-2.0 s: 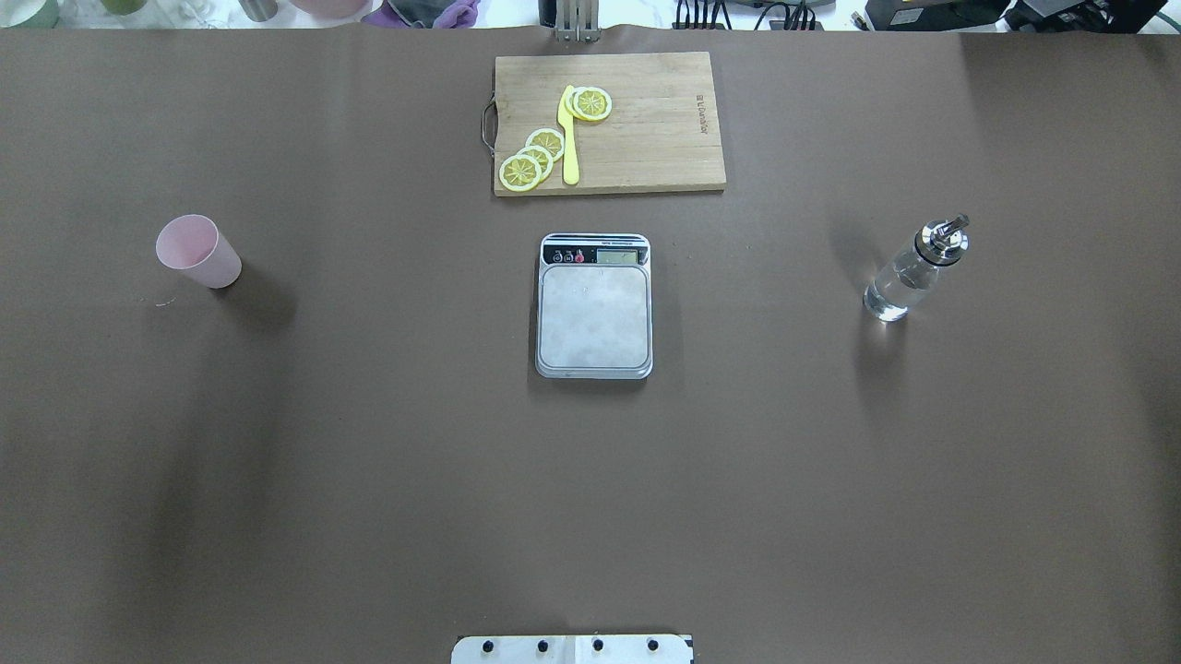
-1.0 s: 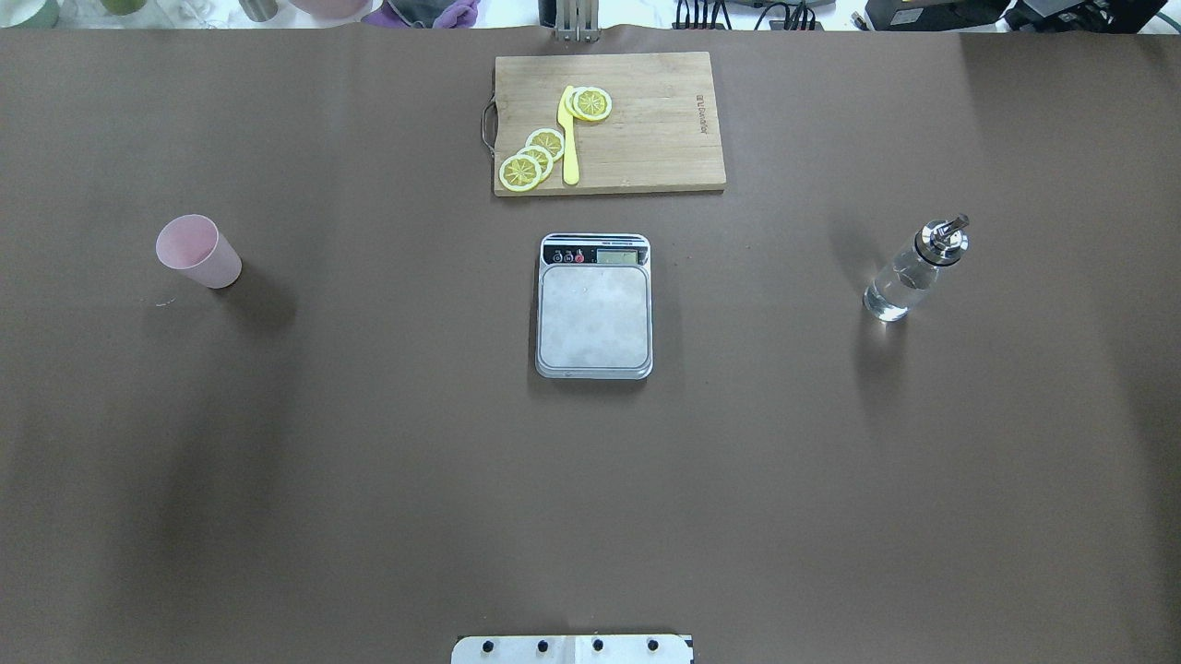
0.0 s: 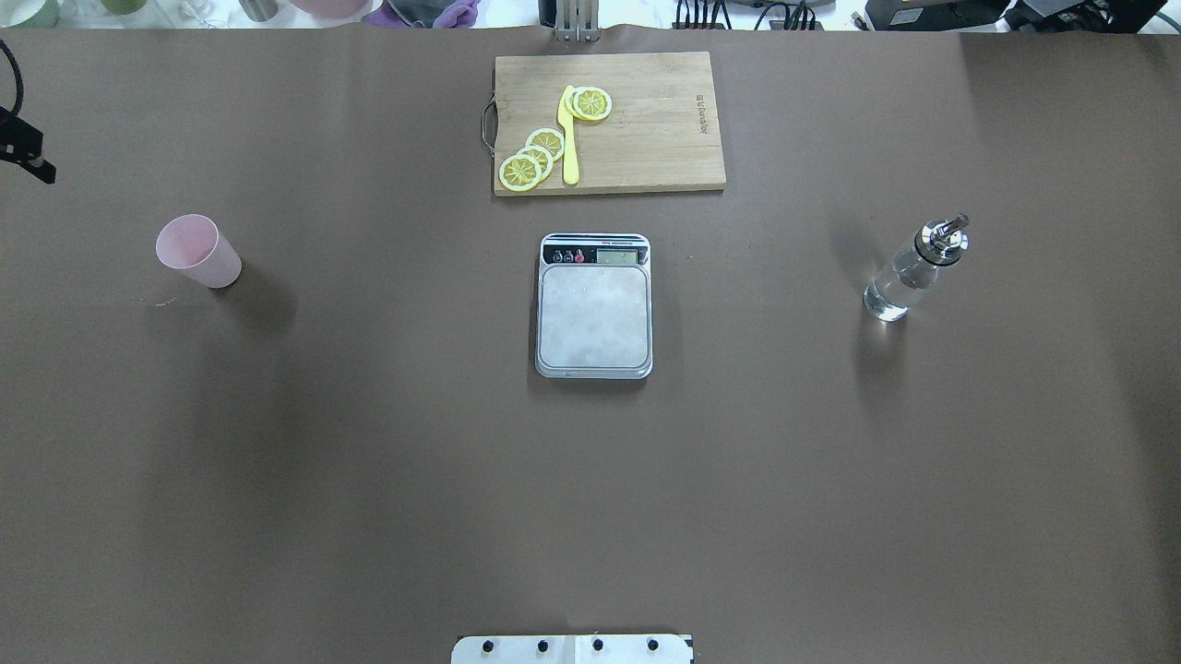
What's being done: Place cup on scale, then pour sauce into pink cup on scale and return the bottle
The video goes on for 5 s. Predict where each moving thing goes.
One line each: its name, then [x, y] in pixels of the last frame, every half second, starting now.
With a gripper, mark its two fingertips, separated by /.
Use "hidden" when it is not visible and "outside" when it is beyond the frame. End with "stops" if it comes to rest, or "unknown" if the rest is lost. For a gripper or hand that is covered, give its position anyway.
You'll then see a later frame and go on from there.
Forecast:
pink plastic cup: [199, 251] [199, 251] [199, 251] [199, 251] [199, 251] [199, 251] [200, 251] [203, 249] [216, 241] [228, 233] [287, 213]
robot's left gripper: outside/[52, 179] [21, 182]/[97, 167] [51, 191]/[126, 177] [82, 219]/[151, 205] [103, 232]/[167, 222] [128, 246]/[186, 237] [156, 261]/[196, 255] [168, 263]/[190, 260] [178, 260]/[186, 259] [197, 246]/[199, 246] [251, 219]/[253, 219]
robot's right gripper: outside outside outside outside outside outside [1127, 310]/[1136, 258] [1056, 308]/[1063, 254] [999, 291]/[1006, 233] [948, 287]/[960, 230] [938, 293]/[950, 239]

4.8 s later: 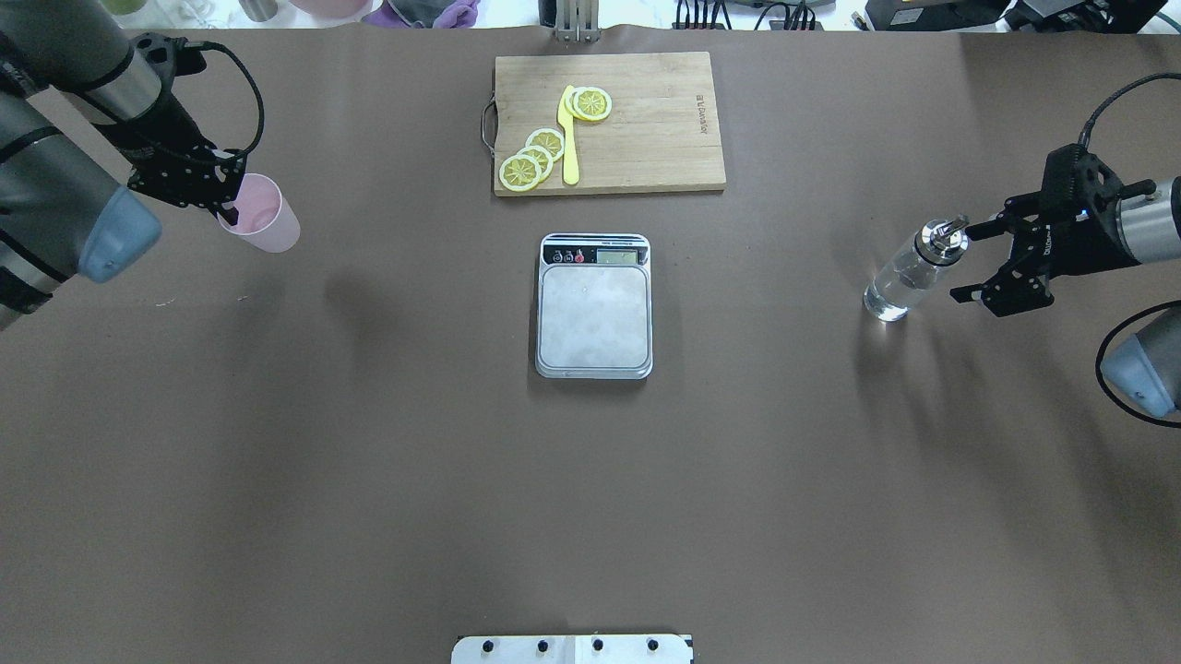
pink plastic cup: [260, 212] [337, 214] [401, 212] [463, 217] [514, 233] [560, 250] [584, 264] [597, 272] [604, 278] [611, 283] [613, 285]
robot's left gripper: [229, 222]/[231, 222] [303, 220]/[305, 220] [376, 219]/[378, 219] [447, 225]/[449, 225] [485, 229]/[487, 228] [527, 258]/[528, 258] [554, 272]/[556, 272] [568, 280]/[570, 279] [575, 285]/[576, 284] [582, 290]/[584, 289] [586, 297]/[592, 295]
robot's right gripper: [939, 290]/[951, 235] [934, 300]/[947, 248] [913, 301]/[927, 250] [903, 294]/[917, 243] [896, 287]/[912, 237] [890, 287]/[906, 237] [886, 290]/[903, 241] [889, 294]/[906, 246] stops

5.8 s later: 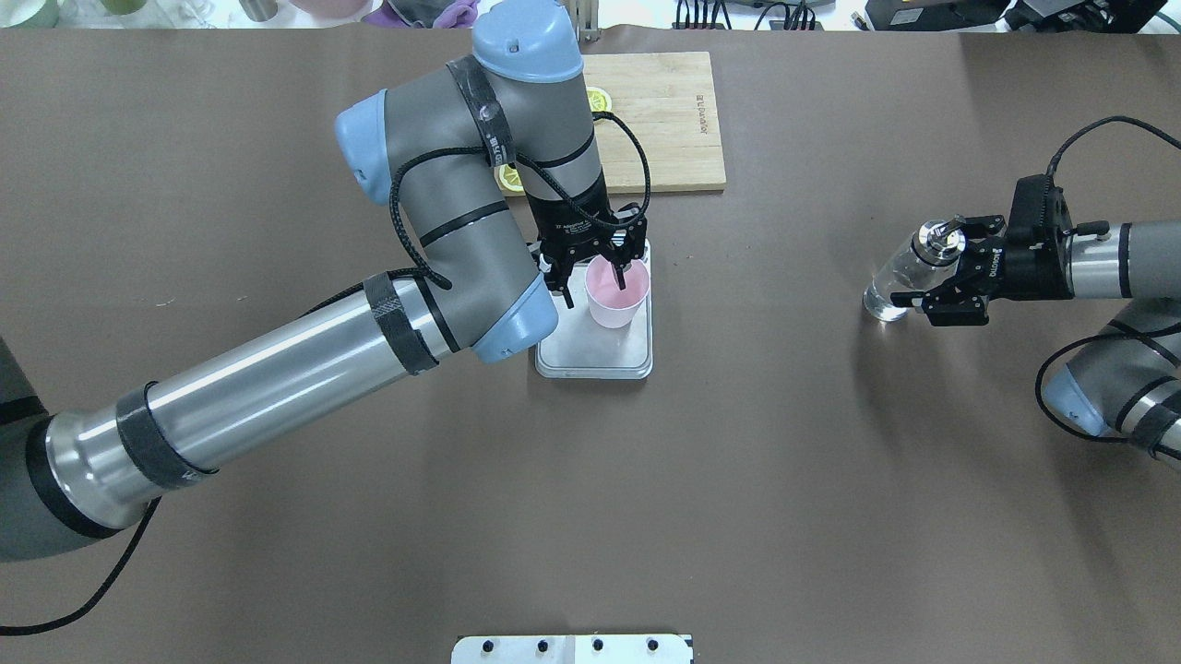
glass sauce bottle with metal spout: [913, 271] [910, 270] [906, 269] [880, 225] [855, 181] [820, 162] [761, 183] [727, 200] [723, 219] [757, 251] [798, 286]
robot's left gripper: [570, 299]/[615, 282] [552, 285]/[596, 268] [478, 253]/[524, 235] [399, 227]/[446, 211] [286, 188]/[337, 174] [135, 132]/[197, 124] [5, 118]/[82, 115] outside/[12, 133] outside outside outside
robot's right gripper: [881, 295]/[895, 246] [879, 290]/[889, 254] [875, 286]/[886, 251] [869, 242]/[881, 208] [834, 194]/[852, 163] [785, 185]/[805, 152] [737, 216]/[753, 180] [703, 225]/[720, 187] [704, 259]/[720, 218] [749, 306]/[764, 263] [775, 311]/[792, 267]

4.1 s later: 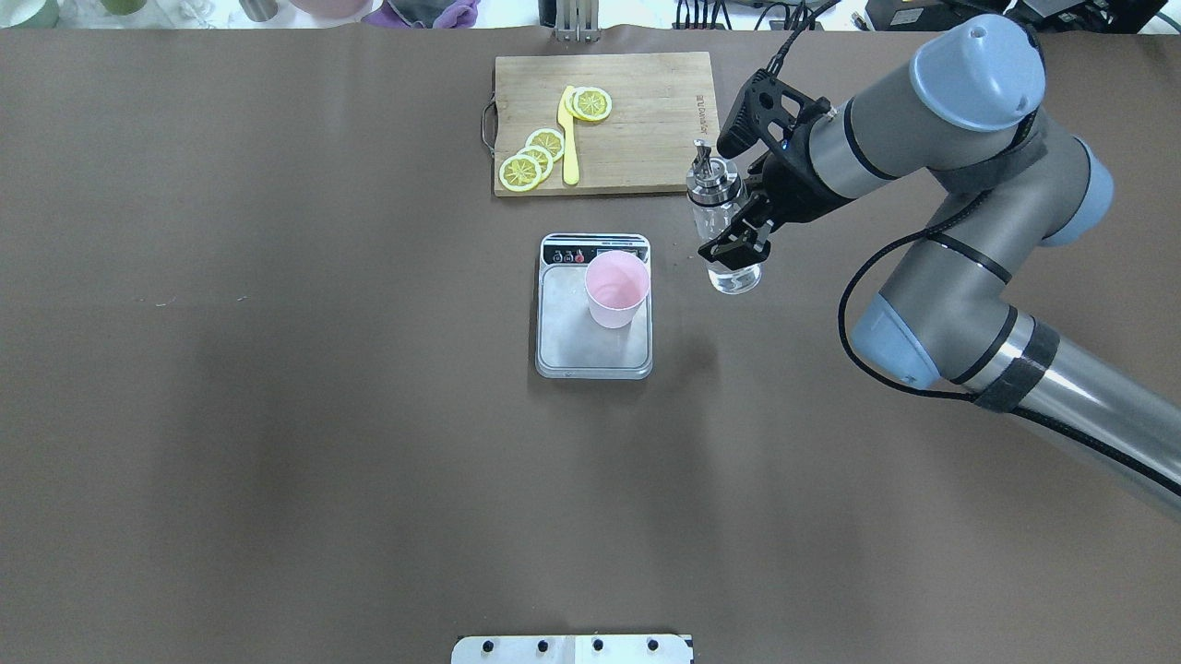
glass sauce bottle with metal spout: [723, 223] [768, 260] [793, 288] [774, 296] [759, 300] [754, 297] [749, 294] [739, 287] [729, 278] [718, 268] [711, 262]
robot's right gripper: [711, 272]/[726, 231] [761, 309]/[776, 266] [773, 311]/[790, 268] [753, 320]/[771, 276] [741, 323]/[760, 278] [737, 322]/[756, 278] [734, 318]/[754, 274] [725, 306]/[745, 262] [717, 299]/[737, 255] [717, 292]/[737, 248] [720, 287]/[740, 242]

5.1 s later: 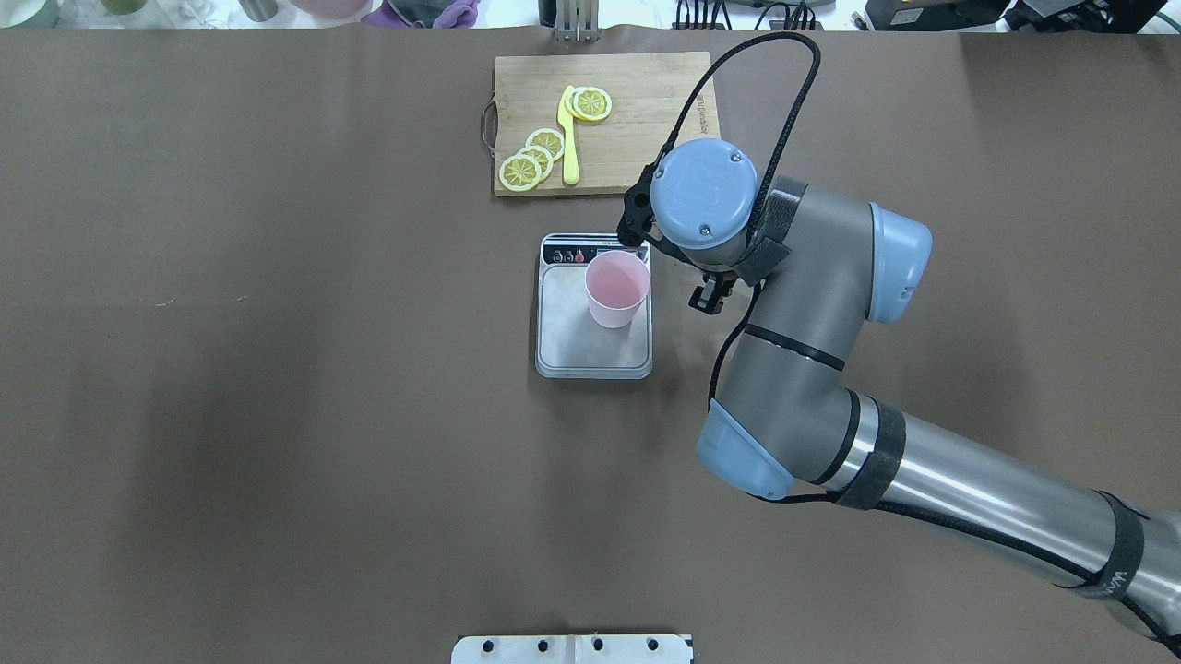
glass sauce bottle with metal spout: [710, 262] hidden hidden hidden hidden hidden [738, 291] [738, 288] [738, 281] [737, 272] [734, 265]
robot's right gripper: [720, 286]/[740, 241] [723, 290]/[741, 245] [730, 307]/[748, 261] [740, 320]/[757, 272] [748, 318]/[763, 270] [746, 311]/[760, 263] [741, 309]/[754, 261] [739, 306]/[752, 258] [743, 300]/[756, 251] [740, 289]/[753, 239] [742, 284]/[752, 233]

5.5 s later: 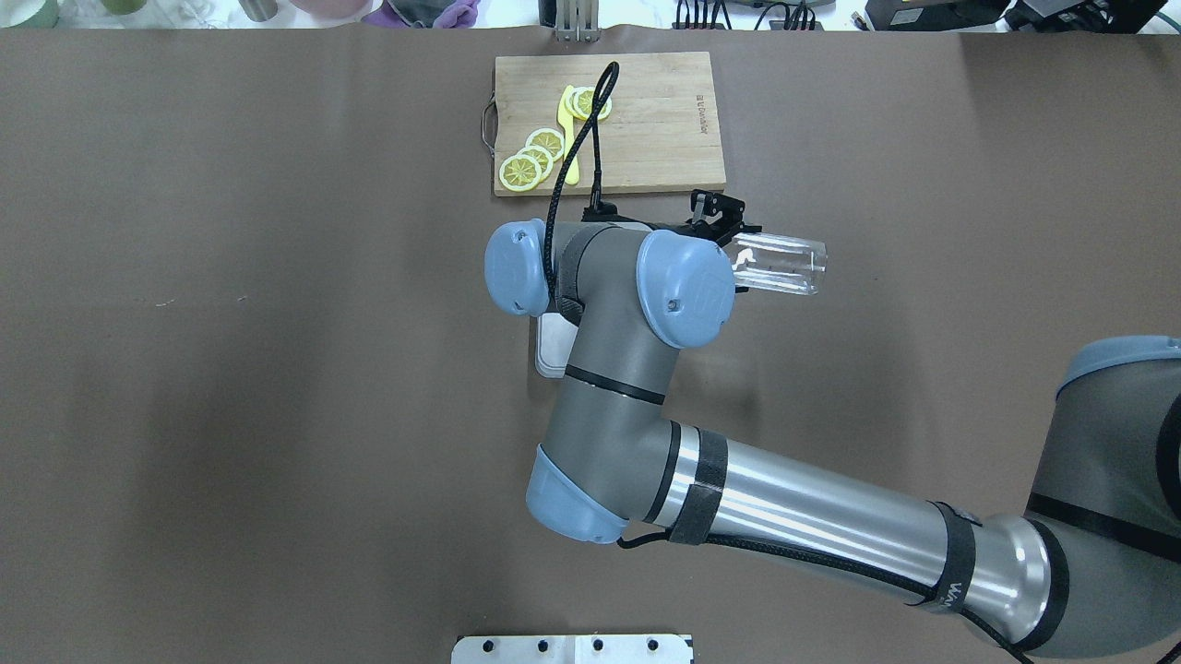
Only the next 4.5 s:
glass sauce bottle with metal spout: [731, 258] [734, 259] [735, 267] [740, 258] [745, 249] [754, 240] hidden [825, 216] [846, 223] [881, 241]
robot's right gripper: [739, 281]/[749, 231] [742, 281]/[752, 230] [742, 288]/[751, 237] [744, 291]/[752, 240] [750, 275]/[761, 223] [749, 265]/[762, 213] [772, 255]/[792, 203] [799, 246]/[824, 195] [823, 243]/[846, 190] [848, 266]/[869, 215]

